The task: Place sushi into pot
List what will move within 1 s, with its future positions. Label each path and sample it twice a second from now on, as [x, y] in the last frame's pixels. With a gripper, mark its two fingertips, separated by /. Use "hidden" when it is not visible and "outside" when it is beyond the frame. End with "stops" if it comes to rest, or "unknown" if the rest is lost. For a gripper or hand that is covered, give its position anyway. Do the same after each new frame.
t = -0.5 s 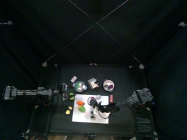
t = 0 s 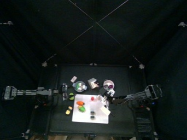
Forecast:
robot's right gripper: [101, 95]/[104, 92] [107, 87]/[110, 85] [106, 88]/[108, 86]

